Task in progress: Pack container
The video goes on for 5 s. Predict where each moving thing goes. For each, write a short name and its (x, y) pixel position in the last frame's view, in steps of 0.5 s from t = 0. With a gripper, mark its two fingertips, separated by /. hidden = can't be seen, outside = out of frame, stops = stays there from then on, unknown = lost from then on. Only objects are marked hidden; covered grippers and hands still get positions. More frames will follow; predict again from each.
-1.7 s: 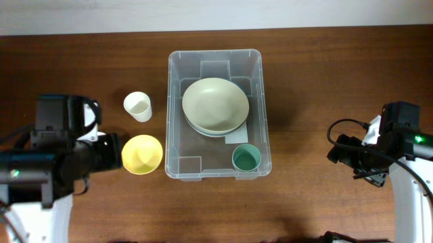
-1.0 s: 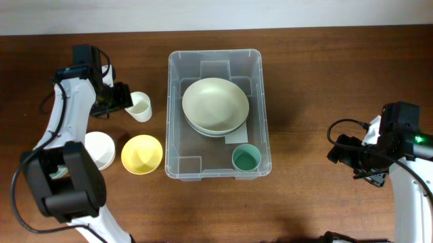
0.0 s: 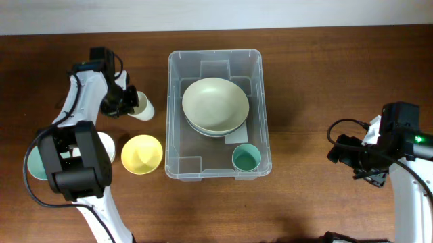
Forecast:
cream cup: (141, 106) (182, 115) (223, 124) (243, 150) (248, 156) stops
robot's left gripper: (133, 112)/(133, 111) (134, 86)/(135, 86) (211, 116)/(211, 116) (237, 143)/(238, 144) (237, 153)/(237, 153) (232, 144)/(246, 159) (240, 148)/(243, 150) (243, 146)/(244, 147) (238, 141)/(249, 153) (153, 109)/(172, 115) (33, 173)/(63, 150)

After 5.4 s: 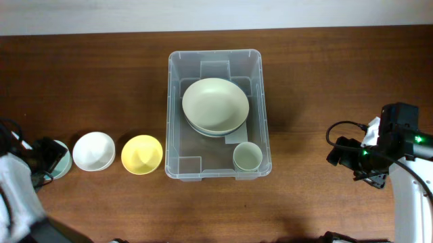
cream cup: (248, 157) (248, 157) (248, 157) (248, 157) (248, 157) (248, 157) (248, 157) (248, 157) (246, 158) (236, 159) (229, 161)
teal bowl: (49, 159) (51, 160) (51, 159) (53, 160) (46, 151) (96, 123) (149, 120) (176, 138) (196, 152) (189, 151) (184, 150)
clear plastic bin: (217, 114) (217, 114) (217, 114) (217, 114) (217, 114) (217, 114) (217, 114) (217, 114) (216, 114) (212, 114) (208, 115)
robot's left gripper: (45, 177)/(63, 153) (43, 193)/(57, 168) (37, 187)/(50, 165) (49, 186)/(55, 176) (50, 176)/(50, 176) (65, 127)/(65, 127) (172, 127)/(172, 127) (185, 144)/(186, 144) (180, 144)/(185, 144) (161, 133)/(164, 133) (59, 135)/(72, 128)

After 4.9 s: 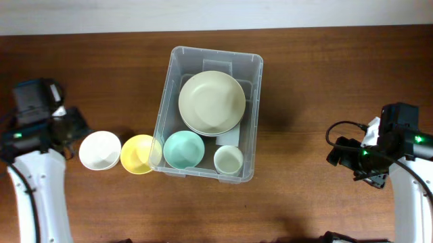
white bowl: (100, 151) (100, 151) (100, 151) (103, 148) (116, 129) (144, 117) (176, 137) (187, 149) stops
yellow bowl: (141, 155) (141, 155) (141, 155) (142, 154) (141, 154) (141, 153) (141, 153) (141, 153) (141, 152) (140, 147) (140, 141)
robot's left gripper: (64, 131)/(78, 124) (81, 159)/(94, 151) (80, 164)/(90, 157) (91, 163)/(91, 163) (85, 148)/(85, 148) (125, 122)/(125, 122) (168, 138)/(168, 138) (160, 139)/(168, 139) (87, 132)/(106, 124) (111, 153)/(127, 146) (125, 154)/(127, 153)

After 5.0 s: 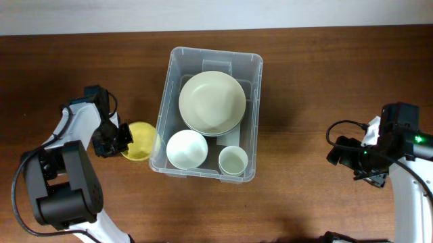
cream cup: (233, 161) (233, 161) (233, 161) (233, 161) (233, 161) (233, 161) (233, 161) (250, 158) (259, 156) stops
yellow bowl: (140, 141) (149, 134) (158, 128) (170, 135) (182, 145) (185, 148) (185, 148) (198, 153) (206, 156) stops
clear plastic bin: (208, 115) (208, 115) (208, 115) (208, 115) (208, 115) (208, 115) (208, 115) (218, 116) (223, 117) stops
robot's left gripper: (125, 154)/(127, 153) (111, 135)/(111, 135) (131, 128)/(131, 128) (155, 135)/(155, 135) (158, 136)/(165, 137) (135, 133)/(144, 132) (122, 130)/(122, 130) (159, 143)/(159, 143) (168, 148)/(168, 148) (129, 134)/(129, 134) (116, 129)/(116, 129)
robot's right gripper: (328, 157)/(357, 173) (328, 157)/(357, 173) (328, 157)/(357, 173) (328, 157)/(357, 173) (328, 157)/(357, 173) (328, 157)/(357, 173) (328, 157)/(357, 173) (328, 157)/(357, 173) (329, 153)/(358, 169) (321, 117)/(327, 118) (278, 120)/(279, 120)

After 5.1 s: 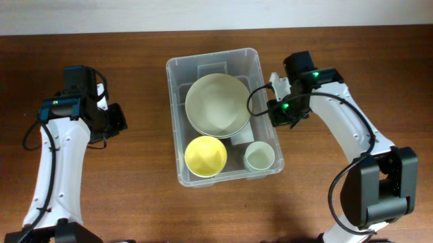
cream cup: (260, 156) (250, 157) (250, 158) (250, 158) (250, 158) (249, 158) stops
yellow bowl: (206, 157) (198, 157) (197, 157) stops
clear plastic bin: (223, 117) (216, 118) stops
robot's left gripper: (116, 129)/(116, 129) (116, 129)/(116, 129) (116, 129)/(116, 129) (116, 110)/(116, 110) (140, 96)/(140, 96) (157, 92)/(157, 92) (161, 80)/(161, 80) (163, 78)/(163, 78) (138, 85)/(154, 83) (100, 86)/(135, 82) (68, 89)/(112, 86)
robot's right gripper: (272, 121)/(272, 121) (264, 121)/(265, 121) (263, 120)/(264, 120) (277, 128)/(277, 128) (287, 144)/(287, 144) (280, 146)/(281, 146) (270, 150)/(271, 150) (268, 150)/(269, 150) (282, 119)/(286, 118) (286, 58)/(319, 55) (305, 54)/(344, 53)

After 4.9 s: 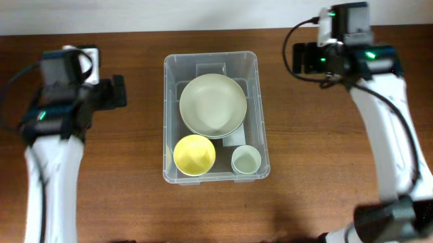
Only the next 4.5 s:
robot's left gripper: (78, 88)/(119, 85) (73, 138)/(119, 134) (83, 161)/(125, 153) (83, 162)/(125, 153) (83, 162)/(125, 153) (83, 162)/(125, 153) (83, 162)/(125, 153) (83, 162)/(125, 153) (83, 162)/(125, 153) (89, 167)/(129, 159)
robot's right gripper: (297, 57)/(334, 54) (314, 102)/(354, 102) (315, 150)/(354, 151) (315, 152)/(354, 154) (317, 142)/(357, 142) (310, 144)/(349, 139) (304, 148)/(340, 145) stops

